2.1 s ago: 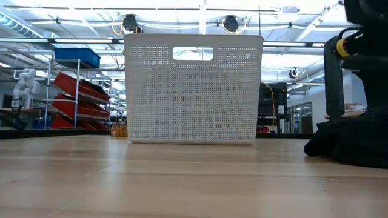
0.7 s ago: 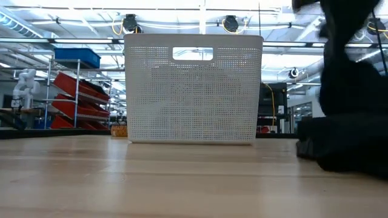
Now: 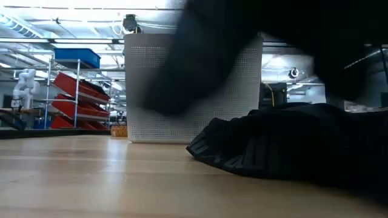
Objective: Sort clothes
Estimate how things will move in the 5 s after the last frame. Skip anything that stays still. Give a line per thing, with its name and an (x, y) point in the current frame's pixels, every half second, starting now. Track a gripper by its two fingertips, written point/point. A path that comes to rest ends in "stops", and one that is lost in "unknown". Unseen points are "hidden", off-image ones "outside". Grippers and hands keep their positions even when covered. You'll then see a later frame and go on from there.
black Puma briefs with white tag: (273, 39) (292, 70) (312, 100) (328, 124) (330, 124) (334, 105) (338, 81) (342, 56) (343, 51) stops
robot's left gripper: outside outside outside outside outside outside outside outside outside (205, 22)/outside (232, 22)/outside
robot's right gripper: outside outside/(374, 25) (337, 42)/(322, 53) (355, 108)/(334, 115) (347, 107)/(346, 108) outside outside outside outside outside outside

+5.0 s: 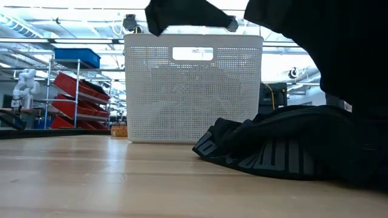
black Puma briefs with white tag: (343, 51) (338, 51) (336, 51) (338, 53) (339, 54) (333, 67) (194, 15) (150, 45) (106, 76) (91, 102) (87, 112)
robot's left gripper: (232, 22)/outside (251, 29)/outside (254, 26)/outside (264, 22)/(272, 9) outside outside outside outside outside outside (16, 51)/(15, 50)
robot's right gripper: outside outside outside outside outside outside outside outside outside outside (139, 76)/(139, 76)

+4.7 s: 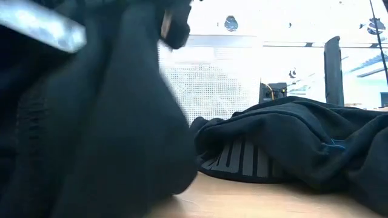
black Puma briefs with white tag: (85, 112) (88, 112) (88, 115) (88, 132) (76, 98) (74, 120) (73, 129) stops
robot's left gripper: outside (56, 66)/(56, 65) (72, 63)/(62, 56) (85, 4)/outside outside outside outside (63, 40)/(60, 31) (81, 73)/(81, 67) (93, 71)/(94, 65) (98, 74)/(107, 67)
robot's right gripper: outside (143, 87)/(143, 87) (157, 95)/(157, 95) (163, 97)/(163, 97) (114, 44)/(114, 44) (112, 54)/(114, 57) (139, 44)/(144, 59) (310, 31)/(282, 50) (376, 54)/(325, 66) outside/(337, 86) outside/(338, 84)

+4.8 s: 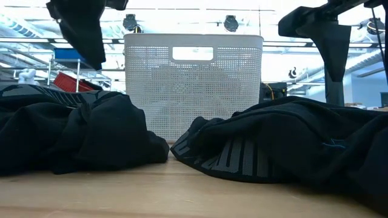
black Puma briefs with white tag: (73, 130) (73, 132) (74, 134) (79, 116) (85, 97) (140, 45) (185, 9) (187, 34) (189, 58) (191, 76) (191, 67)
robot's left gripper: (103, 70)/(106, 64) (88, 115)/(95, 109) (102, 155)/(112, 156) (97, 148)/(100, 151) (126, 64)/(127, 63) outside outside outside (206, 61)/(207, 61) (205, 103)/(207, 102) (204, 68)/(213, 63)
robot's right gripper: outside/(338, 84) outside/(338, 84) (387, 78)/(335, 84) (385, 78)/(335, 84) (380, 79)/(332, 85) (380, 79)/(332, 85) (379, 78)/(331, 85) stops

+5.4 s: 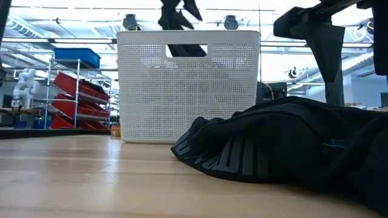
black Puma briefs with white tag: (191, 61) (191, 51) (190, 48) (189, 45) (189, 41) (193, 37) (192, 37) (191, 36) (195, 36) (194, 37) (192, 37)
robot's left gripper: (195, 26)/(203, 18) outside outside (202, 1)/outside outside outside outside outside outside outside outside
robot's right gripper: (377, 78)/(329, 85) (378, 78)/(330, 84) (379, 78)/(330, 84) (346, 83)/(307, 83) outside outside outside outside outside outside (218, 0)/(219, 1)

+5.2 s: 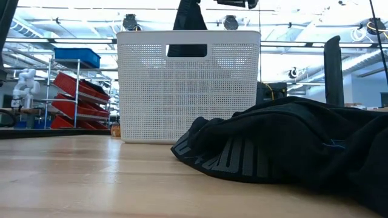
black Puma briefs with white tag: (191, 38) (192, 38) (192, 38) (192, 38) (194, 40) (200, 49) (198, 69) (197, 75) stops
robot's right gripper: outside (202, 0)/(209, 6) (202, 0)/(209, 7) (198, 4)/(206, 9) (199, 12)/(199, 12) (211, 21)/(211, 21) (204, 63)/(204, 63) (198, 80)/(198, 80) (213, 49)/(214, 53) outside/(239, 9) outside

